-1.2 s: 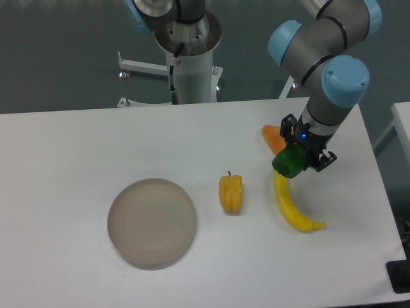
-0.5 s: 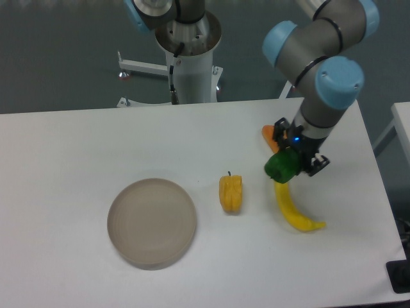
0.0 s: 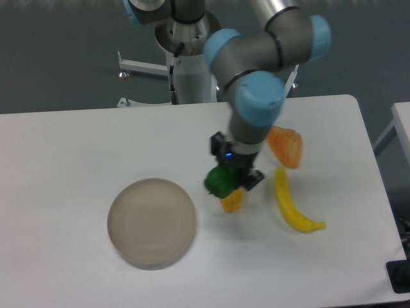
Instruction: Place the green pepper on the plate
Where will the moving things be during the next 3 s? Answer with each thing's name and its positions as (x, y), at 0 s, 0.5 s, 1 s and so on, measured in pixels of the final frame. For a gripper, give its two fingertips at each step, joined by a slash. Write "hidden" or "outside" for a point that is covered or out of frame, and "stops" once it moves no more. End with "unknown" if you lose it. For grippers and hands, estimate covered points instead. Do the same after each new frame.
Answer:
green pepper: (222, 180) (174, 198) (142, 216) (145, 215) stops
gripper: (231, 181)/(225, 176) (170, 202)/(165, 197) (156, 218)/(140, 202) (182, 215)/(155, 192) (249, 200)/(220, 178) (304, 178)/(278, 153) (314, 173)/(287, 149)

